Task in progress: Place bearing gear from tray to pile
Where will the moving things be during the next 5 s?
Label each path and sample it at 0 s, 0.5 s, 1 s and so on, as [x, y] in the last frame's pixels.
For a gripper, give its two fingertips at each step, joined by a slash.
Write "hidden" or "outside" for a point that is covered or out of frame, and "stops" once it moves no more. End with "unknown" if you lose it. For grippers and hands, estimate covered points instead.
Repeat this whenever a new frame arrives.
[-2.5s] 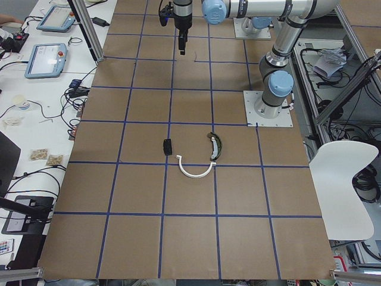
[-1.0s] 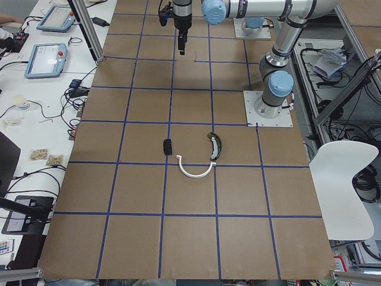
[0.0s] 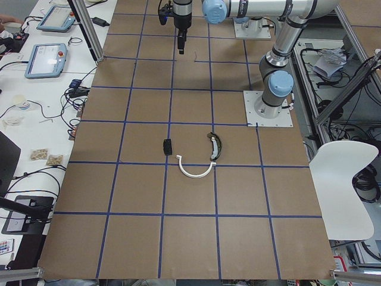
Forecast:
robot's right gripper: outside outside outside outside outside outside outside outside outside outside [183, 23]/[183, 20]

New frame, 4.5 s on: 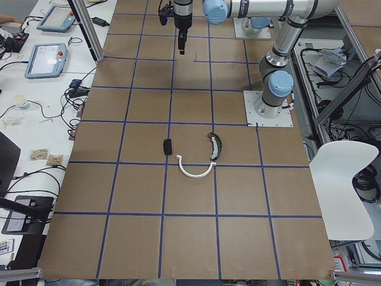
robot's left gripper: [182, 55]/[184, 43] [182, 55]/[184, 43] [182, 56]/[184, 43] [181, 58]/[183, 45] [178, 61]/[179, 49] [175, 59]/[178, 48] [176, 61]/[181, 52] [180, 69]/[185, 59] [183, 71]/[188, 62] [184, 72]/[189, 64] [186, 69]/[187, 67]
robot's right gripper: outside [183, 24]/[183, 21] [181, 34]/[180, 31] [178, 26]/[177, 19] outside outside outside outside outside stops

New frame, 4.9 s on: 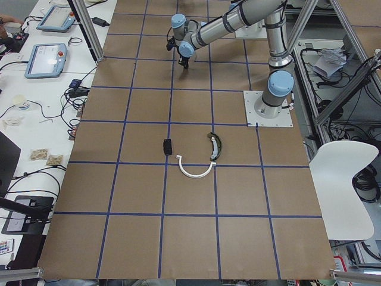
small black bearing gear: [185, 66] [178, 78] [171, 90] [172, 107] [179, 127] [186, 146] stops
robot's left gripper: [186, 69]/[187, 67] [182, 66]/[183, 65] [168, 81]/[169, 80] [179, 121]/[179, 119] [189, 141]/[189, 139] [189, 146]/[189, 143] [188, 147]/[190, 136] [182, 143]/[186, 128] [169, 127]/[174, 113] [164, 100]/[168, 87] [161, 76]/[165, 65]
robot's right gripper: outside outside outside outside outside outside [180, 2]/[179, 0] [176, 29]/[175, 27] [176, 31]/[174, 26] [171, 7]/outside outside

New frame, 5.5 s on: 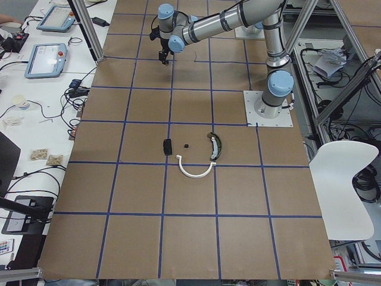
small black bearing gear: [167, 62] [167, 62] [167, 62] [167, 62] [165, 63] [162, 64] [159, 76] [157, 98] [164, 127] [170, 149] [173, 149]
robot's left gripper: [164, 65]/[172, 56] [165, 64]/[173, 56] [165, 66]/[173, 59] [165, 66]/[172, 60] [167, 65]/[170, 62] [166, 63]/[167, 62] [157, 75]/[158, 74] [157, 100]/[158, 99] [163, 130]/[164, 128] [174, 149]/[175, 147] [179, 150]/[180, 148]

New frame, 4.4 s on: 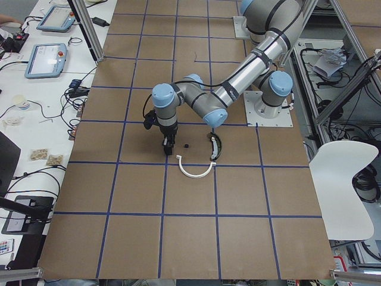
small black bearing gear: [169, 149] [172, 149] [176, 149] [179, 150] [180, 149] stops
robot's left gripper: [172, 146]/[173, 144] [178, 152]/[178, 149] [181, 147]/[182, 145] [182, 148]/[183, 145] [184, 148]/[184, 145] [185, 148]/[185, 146] [186, 149]/[186, 144] [182, 150]/[184, 138] [171, 135]/[172, 119] [165, 106]/[165, 91] [168, 76]/[168, 63]

